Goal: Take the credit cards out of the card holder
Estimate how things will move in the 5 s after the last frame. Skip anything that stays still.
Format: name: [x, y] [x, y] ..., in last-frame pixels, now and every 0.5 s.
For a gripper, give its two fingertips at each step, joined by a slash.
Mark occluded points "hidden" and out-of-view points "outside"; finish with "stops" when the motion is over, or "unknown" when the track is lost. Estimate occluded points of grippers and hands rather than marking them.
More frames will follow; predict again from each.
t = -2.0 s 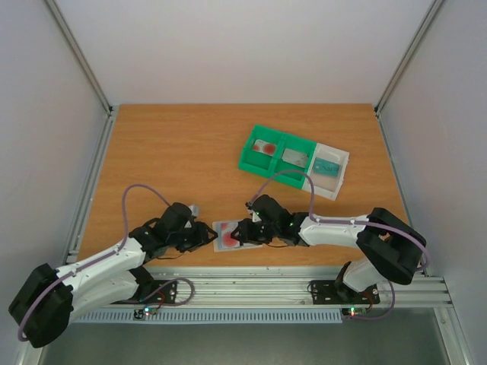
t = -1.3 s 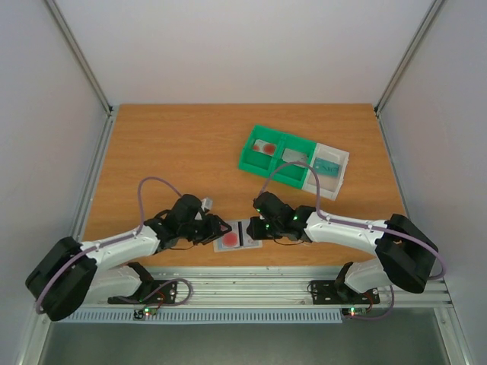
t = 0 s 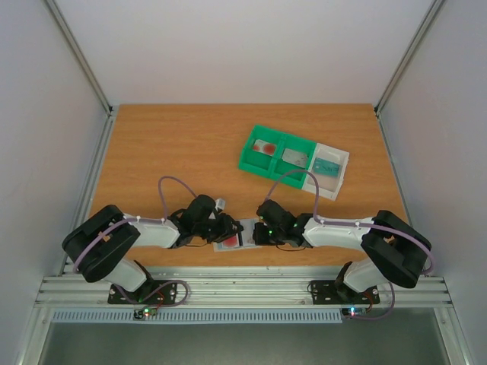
white card with black stripe: [247, 233] [246, 233] [246, 232] [242, 232] [235, 233] [229, 231] [224, 223] [219, 220] [220, 222] [221, 225] [223, 225]
robot's left gripper: [237, 233]/[243, 230] [239, 232]/[239, 232] [240, 231]/[240, 231] [236, 232]/[236, 232] [230, 232]/[230, 232] [223, 232]/[223, 232] [217, 223]/[217, 223] [212, 221]/[212, 221] [213, 222]/[213, 222] [213, 224]/[213, 224] [208, 229]/[216, 212]
robot's right gripper: [253, 238]/[255, 238] [253, 238]/[255, 238] [254, 238]/[255, 237] [254, 238]/[255, 237] [254, 238]/[255, 237] [256, 233]/[259, 232] [239, 235]/[240, 228] [231, 243]/[230, 235] [227, 236]/[225, 230] [227, 231]/[227, 230] [230, 231]/[230, 231]

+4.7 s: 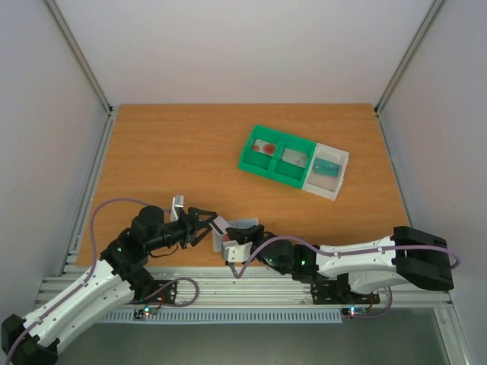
white card with black stripe: [222, 227] [224, 224] hidden [280, 178] [287, 167] [292, 157] stops
robot's left gripper: [211, 227]/[216, 216] [199, 222]/[211, 209] [184, 223]/[203, 216] [187, 228]/[208, 222] [191, 232]/[213, 225] [194, 235]/[216, 228] stops
robot's right gripper: [227, 231]/[227, 231] [231, 227]/[231, 227] [247, 200]/[247, 200] [284, 181]/[284, 181] [299, 165]/[299, 165] [293, 158]/[293, 158] [293, 154]/[293, 154] [290, 153]/[291, 153] [289, 154]/[294, 155] [293, 154]/[301, 155] [290, 153]/[299, 154]

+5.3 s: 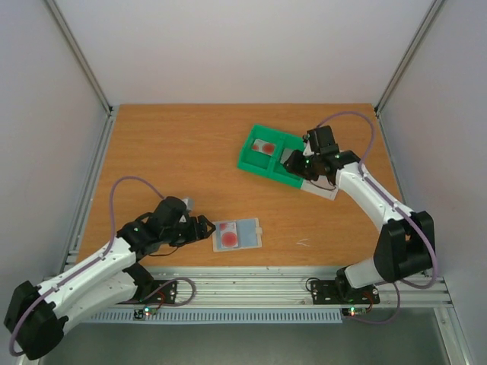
robot's left gripper: [197, 235]/[214, 230] [210, 229]/[218, 227] [219, 232]/[222, 231] stops
robot's right gripper: [283, 168]/[291, 167] [265, 207]/[272, 205] [241, 231]/[246, 228] [235, 239]/[240, 237] [233, 238]/[237, 236] [233, 236]/[237, 234] [233, 236]/[238, 234] [232, 236]/[236, 234] [234, 235]/[236, 235] [237, 234]/[237, 234] [239, 233]/[239, 233]

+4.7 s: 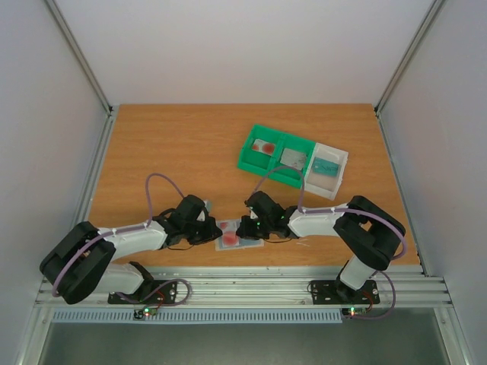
white card with red circles: [230, 233] [232, 233] [234, 232] [237, 231] [241, 230] [243, 231] [243, 234] [242, 237] [243, 237] [242, 233] [235, 217]
robot's left gripper: [221, 235]/[222, 235] [221, 235]/[223, 234] [223, 235]/[223, 235] [223, 235]/[223, 235] [223, 235]/[223, 235] [221, 235]/[224, 235] [216, 234]/[229, 230] [226, 230]/[234, 228] [234, 226]/[234, 226] [232, 222]/[232, 222] [221, 208]/[221, 208]
robot's right gripper: [237, 234]/[237, 234] [239, 233]/[239, 233] [240, 232]/[242, 232] [240, 232]/[241, 232] [243, 229]/[243, 229] [254, 227]/[254, 227] [255, 226]/[255, 226] [248, 233]/[248, 233] [250, 234]/[250, 233] [248, 224]/[253, 221] [246, 220]/[253, 220]

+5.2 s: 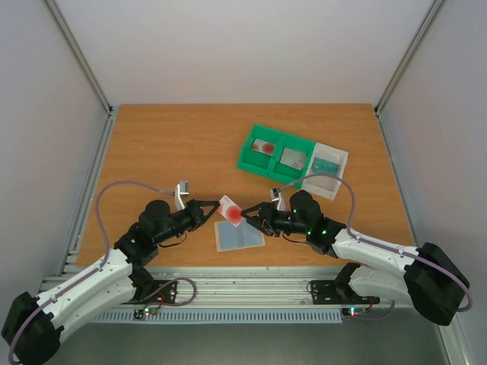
white card with red circles: [231, 211] [228, 210] [227, 210] [229, 210] [232, 206] [249, 181] [257, 164] [260, 150] [262, 149] [264, 147] [265, 147]
robot's left gripper: [218, 204]/[218, 204] [215, 204]/[215, 204] [215, 205]/[215, 205] [213, 207]/[215, 205] [203, 216]/[217, 206] [197, 222]/[215, 216] [194, 226]/[214, 221] stops
robot's right gripper: [241, 218]/[247, 218] [236, 219]/[237, 220] [235, 216]/[236, 217] [237, 215]/[237, 215] [240, 210]/[240, 210] [258, 182]/[258, 182] [267, 163]/[267, 163] [264, 149]/[264, 149] [262, 145]/[262, 145] [264, 143]/[264, 143] [265, 143]/[266, 143]

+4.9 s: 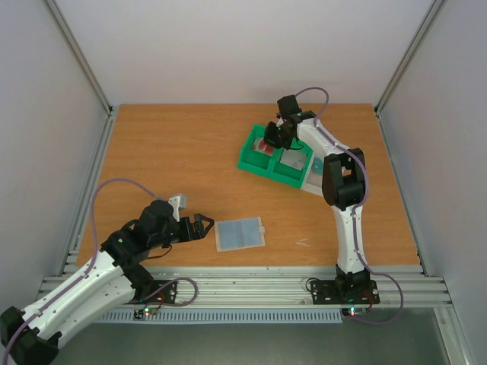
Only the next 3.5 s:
robot's left gripper: [191, 227]/[213, 225] [191, 227]/[213, 225] [187, 230]/[210, 226] [178, 221]/[202, 218] [173, 209]/[199, 205] [169, 204]/[193, 203] stops
robot's right gripper: [265, 143]/[266, 143] [265, 142]/[269, 143] [265, 142]/[273, 143] [264, 156]/[282, 154] [277, 184]/[302, 176] [290, 205]/[315, 195] [294, 211]/[318, 201] [293, 211]/[316, 201]

